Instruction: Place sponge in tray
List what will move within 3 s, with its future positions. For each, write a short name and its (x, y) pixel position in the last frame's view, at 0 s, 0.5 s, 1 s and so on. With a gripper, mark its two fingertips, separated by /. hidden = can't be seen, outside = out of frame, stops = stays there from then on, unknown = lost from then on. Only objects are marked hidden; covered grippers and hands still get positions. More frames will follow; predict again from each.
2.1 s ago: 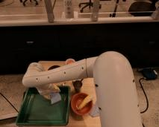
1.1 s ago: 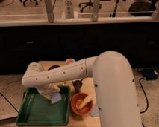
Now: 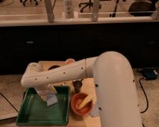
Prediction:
blue sponge: (52, 99) (50, 103) stops
robot gripper: (46, 102)/(56, 93) (40, 104)/(60, 89) (40, 103)/(59, 89) stops

